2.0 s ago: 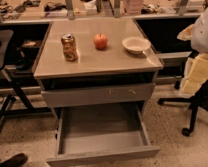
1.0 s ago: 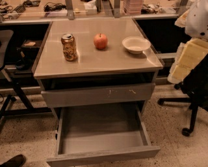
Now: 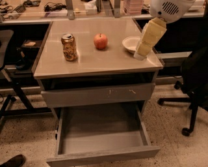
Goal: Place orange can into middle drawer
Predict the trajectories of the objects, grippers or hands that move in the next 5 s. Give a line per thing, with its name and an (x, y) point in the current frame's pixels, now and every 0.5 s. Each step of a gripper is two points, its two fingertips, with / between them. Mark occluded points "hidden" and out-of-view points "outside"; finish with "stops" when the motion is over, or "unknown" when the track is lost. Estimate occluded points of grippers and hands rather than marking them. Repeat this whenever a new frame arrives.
robot gripper: (139, 58)/(141, 50) (126, 61)/(128, 52) (117, 61)/(120, 52) (110, 60)/(113, 51) (104, 59)/(106, 50) (101, 60)/(103, 50) (99, 61)/(101, 52) (91, 60)/(93, 50) (85, 59)/(87, 49) (82, 58)/(83, 48) (78, 58)/(79, 47)

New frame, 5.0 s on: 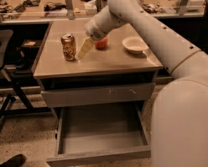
orange soda can: (69, 47) (69, 47) (69, 47) (69, 47) (69, 47) (69, 47) (69, 47) (69, 49) (72, 53) (74, 62) (75, 75)
robot gripper: (78, 58)/(79, 47) (74, 58)/(75, 47) (73, 58)/(73, 47) (71, 57)/(71, 45) (68, 55)/(68, 44) (67, 54)/(67, 43) (66, 52)/(67, 45) (67, 54)/(67, 47) (69, 58)/(69, 50) (70, 68)/(71, 60) (69, 82)/(70, 73)

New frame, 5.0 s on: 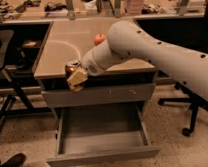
orange soda can: (75, 75) (78, 79) (83, 95) (85, 107) (87, 111) (90, 116) (96, 120) (96, 121) (96, 125) (99, 125) (100, 124)
robot gripper: (69, 82)/(70, 73) (72, 86)/(74, 77) (76, 101)/(78, 92) (79, 113)/(80, 104) (81, 116)/(82, 108) (85, 121)/(86, 113) (90, 124)/(92, 117) (90, 125)/(92, 118) (90, 129)/(93, 122) (93, 128)/(96, 122) (95, 127)/(98, 121)

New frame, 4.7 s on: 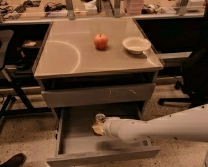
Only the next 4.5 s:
orange soda can: (99, 125) (101, 124) (102, 123) (103, 122) (104, 122) (105, 123) (105, 126) (105, 129) stops
robot gripper: (94, 128)/(97, 121) (95, 127)/(98, 121) (97, 126)/(100, 120) (98, 125)/(101, 119) (98, 124)/(102, 118) (100, 125)/(103, 120) (100, 128)/(104, 122) (100, 130)/(104, 125) stops

